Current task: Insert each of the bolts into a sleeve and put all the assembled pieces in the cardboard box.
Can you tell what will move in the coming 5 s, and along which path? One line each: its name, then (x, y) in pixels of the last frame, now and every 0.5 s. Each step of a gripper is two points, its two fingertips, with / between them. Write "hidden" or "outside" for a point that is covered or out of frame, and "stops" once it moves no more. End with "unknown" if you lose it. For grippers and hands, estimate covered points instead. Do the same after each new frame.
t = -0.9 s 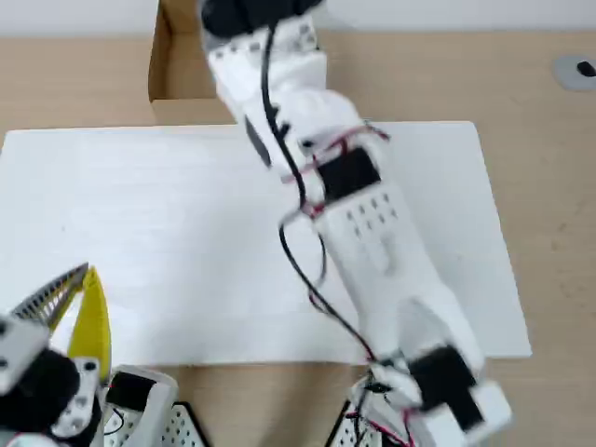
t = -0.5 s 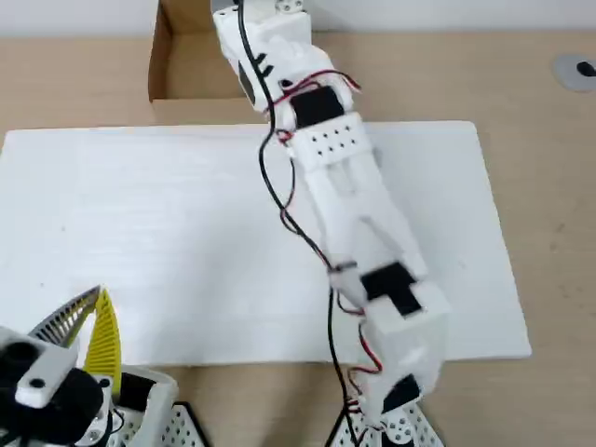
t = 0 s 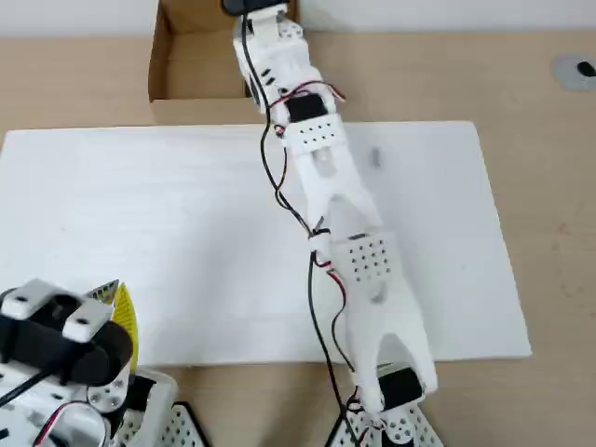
left gripper: (118, 280)/(123, 283) (123, 278)/(128, 282) (119, 286)/(124, 289) (115, 293)/(120, 296) (112, 301)/(116, 304) stops
right gripper: (251, 54)/(264, 50) (250, 71)/(264, 66) (287, 77)/(300, 73) (324, 83)/(337, 80) (361, 88)/(374, 87) (417, 194)/(427, 193) (419, 259)/(426, 259) (410, 276)/(416, 276) (406, 282)/(411, 282) stops

